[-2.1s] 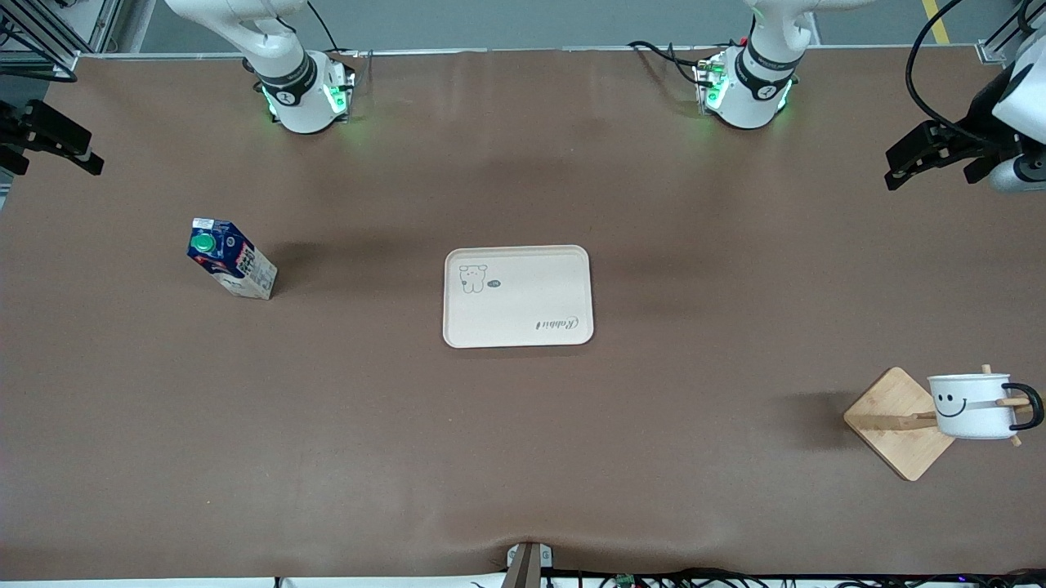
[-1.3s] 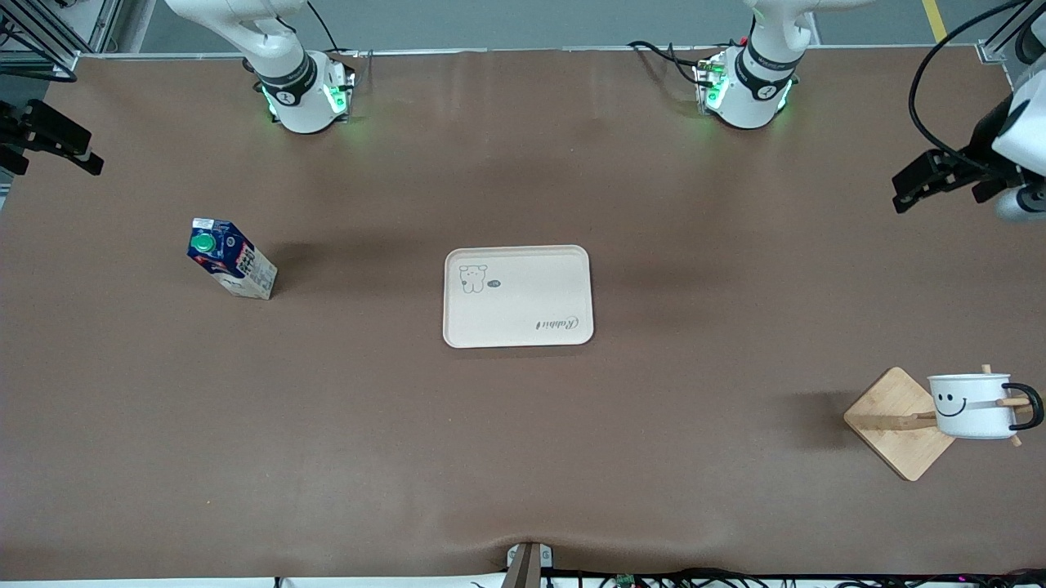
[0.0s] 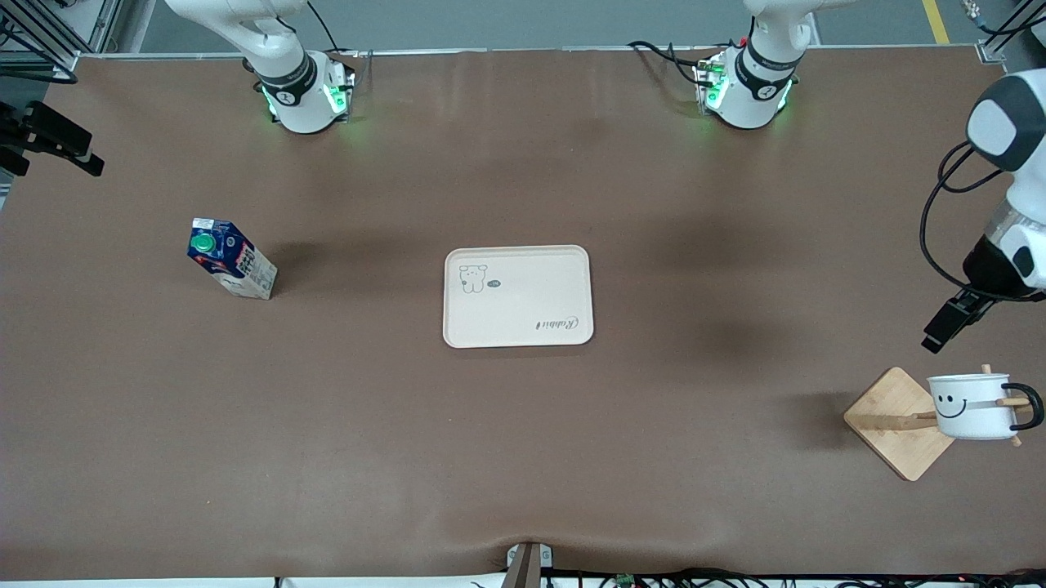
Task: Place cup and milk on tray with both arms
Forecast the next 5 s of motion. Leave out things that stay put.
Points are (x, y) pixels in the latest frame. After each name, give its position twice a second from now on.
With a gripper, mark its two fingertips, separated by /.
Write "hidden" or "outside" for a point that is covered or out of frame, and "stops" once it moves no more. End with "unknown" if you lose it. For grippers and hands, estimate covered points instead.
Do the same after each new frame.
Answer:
white smiley mug: (982, 407) (982, 407) (982, 407) (982, 407) (982, 407) (984, 408) (983, 412) (981, 414) (984, 412) (959, 395) (873, 366)
robot's left gripper: (934, 346)/(971, 317) (934, 380)/(964, 351) (936, 396)/(968, 371) (934, 405)/(956, 388) (935, 405)/(950, 396) (937, 405)/(944, 402) (937, 405)/(941, 403) (930, 408)/(935, 406) (940, 405)/(945, 403) (915, 387)/(921, 385) (831, 351)/(836, 349)

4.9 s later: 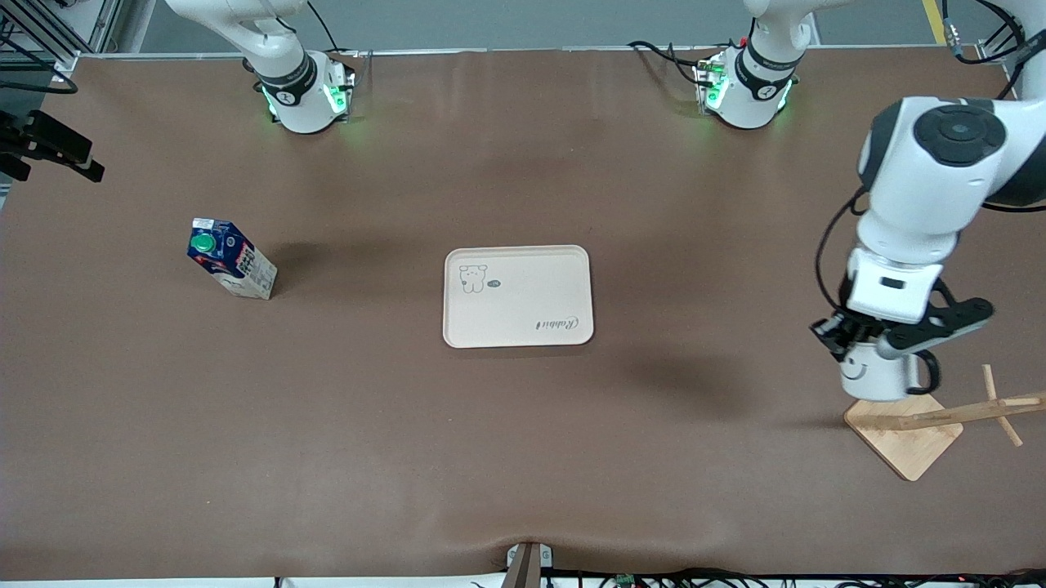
white smiley mug: (886, 369) (754, 336) (625, 300) (574, 279) (565, 273) stops
robot's left gripper: (842, 356)/(848, 354) (706, 312)/(711, 311) (594, 276)/(599, 276) (551, 259)/(555, 258) (539, 251)/(543, 250) (540, 256)/(545, 255) (531, 259)/(553, 254) (522, 261)/(566, 251) (585, 286)/(636, 271) (695, 317)/(750, 301) (780, 323)/(842, 307)
robot's right gripper: (30, 174)/(99, 175) (32, 176)/(101, 177) (33, 177)/(101, 178) (37, 181)/(104, 182) (47, 190)/(113, 192) (65, 230)/(126, 233) (84, 253)/(140, 259) (121, 260)/(171, 267) (155, 253)/(201, 259) (179, 246)/(225, 250) (181, 246)/(227, 248)

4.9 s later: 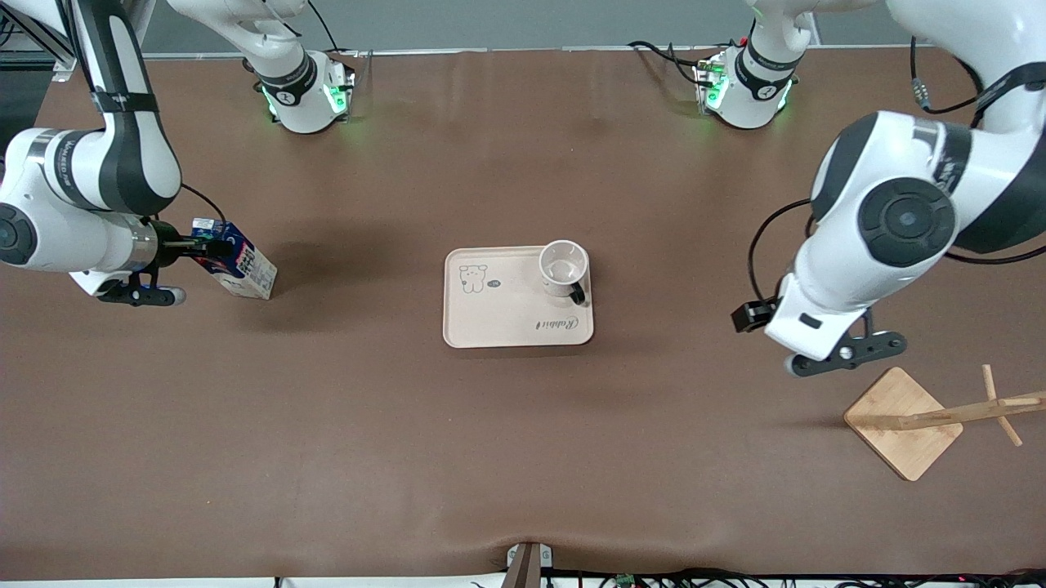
blue and white milk carton: (232, 258) (232, 258) (227, 254) (230, 241) (362, 249) (450, 272) (472, 275) (478, 272) stops
robot's left gripper: (754, 322)/(814, 307) (834, 322)/(898, 304) (899, 270)/(973, 255) (917, 214)/(992, 203) (914, 193)/(987, 183) (916, 185)/(990, 174) stops
robot's right gripper: (182, 246)/(228, 249) (187, 245)/(233, 247) (198, 242)/(232, 243) (186, 224)/(222, 223) (337, 234)/(372, 235) (434, 262)/(467, 263) (453, 262)/(485, 262) (456, 264)/(493, 263) (447, 267)/(495, 267) (363, 269)/(418, 273) (181, 214)/(238, 232)

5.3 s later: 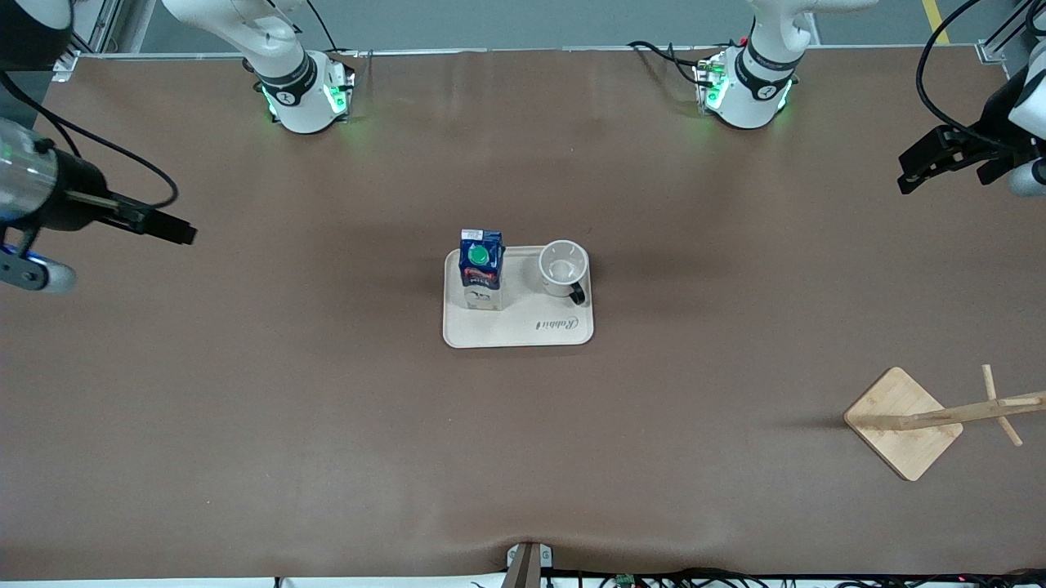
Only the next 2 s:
robot's right gripper: (130, 214)/(191, 235) (54, 199)/(115, 206) (52, 185)/(115, 188) (22, 194)/(93, 196) (20, 193)/(92, 192)

